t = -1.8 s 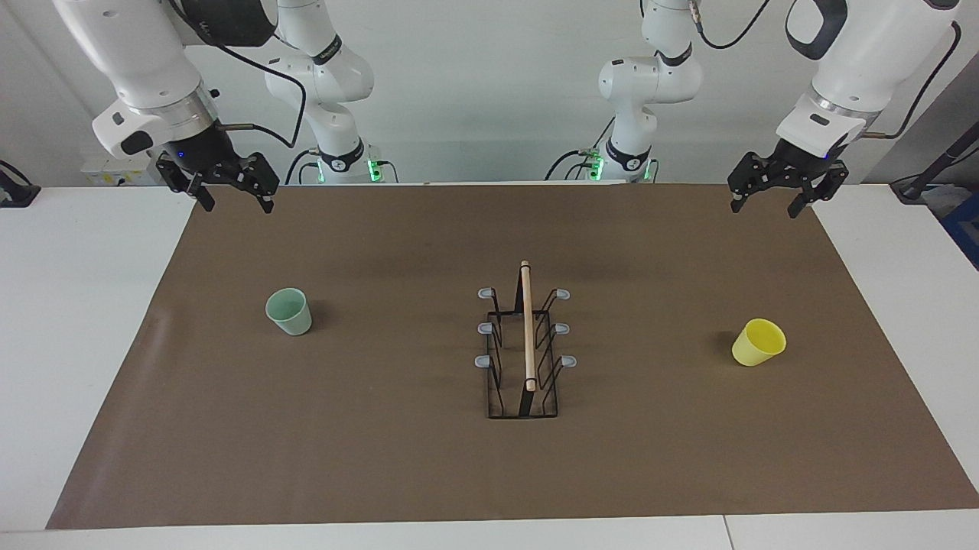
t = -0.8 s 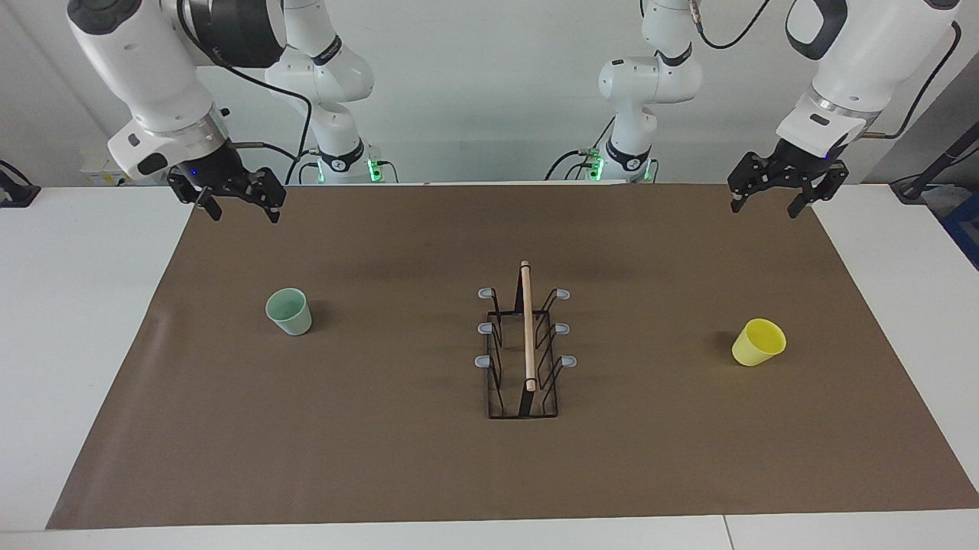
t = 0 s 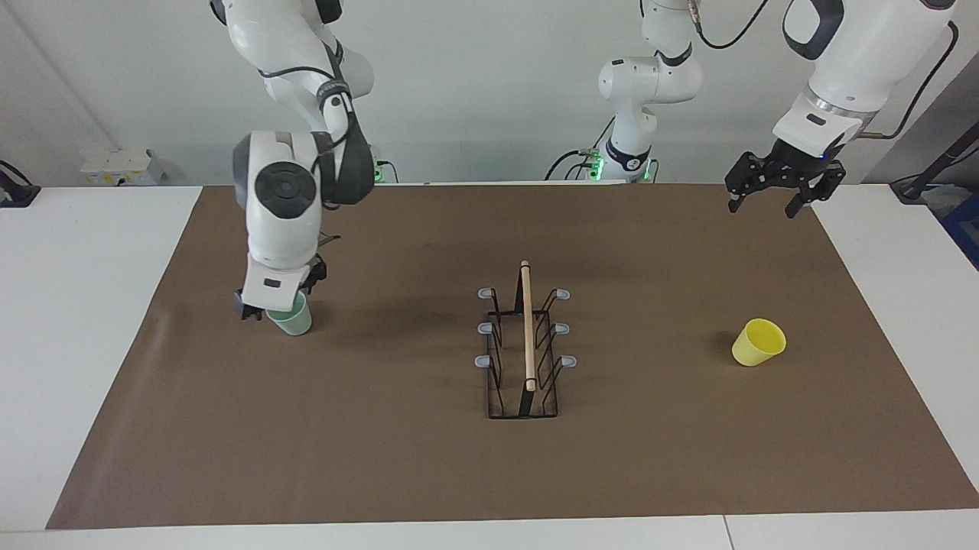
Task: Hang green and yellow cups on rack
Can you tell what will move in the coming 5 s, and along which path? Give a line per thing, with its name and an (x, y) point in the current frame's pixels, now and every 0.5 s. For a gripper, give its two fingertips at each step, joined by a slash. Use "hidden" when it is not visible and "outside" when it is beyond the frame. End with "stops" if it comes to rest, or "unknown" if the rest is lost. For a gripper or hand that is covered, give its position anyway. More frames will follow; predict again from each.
green cup: (289, 312) (289, 312) (289, 311) (287, 310) (285, 310) (283, 312) (290, 312) (313, 306) (352, 296) (388, 276) (419, 265)
robot's left gripper: (736, 208)/(789, 213) (742, 215)/(794, 218) (779, 253)/(824, 247) (811, 290)/(832, 266) (823, 334)/(818, 297) (834, 357)/(810, 317) (827, 373)/(796, 337) (791, 368)/(760, 333) (779, 364)/(746, 332) (772, 368)/(738, 337) (765, 374)/(729, 344)
robot's right gripper: (258, 315)/(303, 292) (295, 333)/(317, 300) (306, 334)/(319, 300) (290, 336)/(300, 302) (288, 335)/(297, 303) (279, 335)/(286, 311) (283, 336)/(298, 314) (304, 323)/(325, 302) (341, 313)/(366, 291) (379, 297)/(407, 273) (412, 291)/(442, 265)

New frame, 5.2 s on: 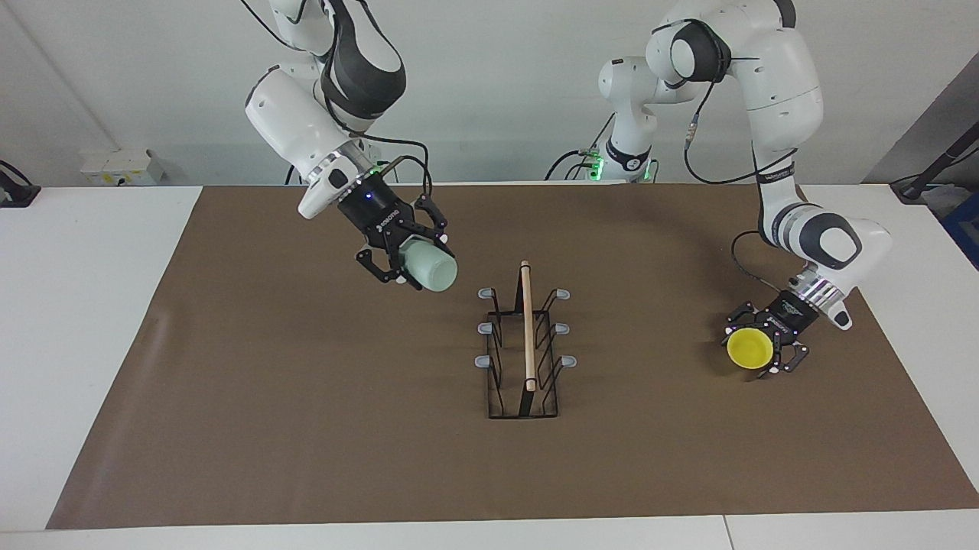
green cup: (428, 264) (449, 249) (464, 248) (477, 254) (484, 263) (488, 271) (491, 273) (486, 278) (486, 288) (488, 297) (491, 302)
yellow cup: (750, 348) (741, 360) (763, 336) (769, 320) (748, 308) (722, 299) (712, 288) (706, 288) (682, 293) (642, 296) (598, 291)
robot's left gripper: (760, 377)/(725, 347) (758, 376)/(731, 355) (786, 354)/(758, 334) (792, 340)/(769, 320) (752, 325)/(743, 305) (726, 321)/(726, 301) (720, 307)/(726, 289) (707, 307)/(719, 290) (682, 310)/(702, 296) (637, 312)/(667, 301) (592, 307)/(622, 297)
robot's right gripper: (422, 289)/(450, 261) (444, 274)/(472, 245) (459, 272)/(485, 242) (479, 275)/(500, 244) (486, 281)/(505, 250) (491, 294)/(508, 263) (494, 293)/(511, 262) (488, 296)/(506, 265) (489, 307)/(507, 278) (487, 316)/(506, 287) (476, 324)/(502, 287)

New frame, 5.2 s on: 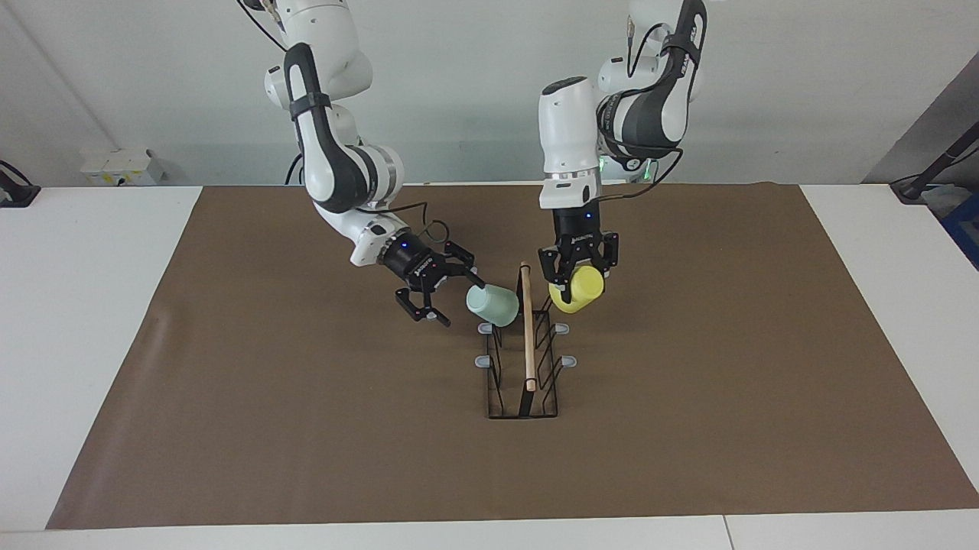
yellow cup: (577, 289) (564, 295) (555, 306) stops
robot's left gripper: (571, 302)/(600, 293) (553, 299)/(582, 291) (543, 296)/(583, 285) (560, 298)/(603, 287) (624, 283)/(674, 278) (704, 246)/(758, 253) (734, 216)/(788, 225) (724, 213)/(777, 220) (714, 207)/(766, 213) stops
robot's right gripper: (454, 323)/(485, 288) (390, 334)/(423, 302) (302, 344)/(333, 314) (242, 348)/(276, 316) (198, 331)/(245, 305) (179, 280)/(242, 266) (209, 233)/(268, 232) (220, 192)/(275, 192) stops

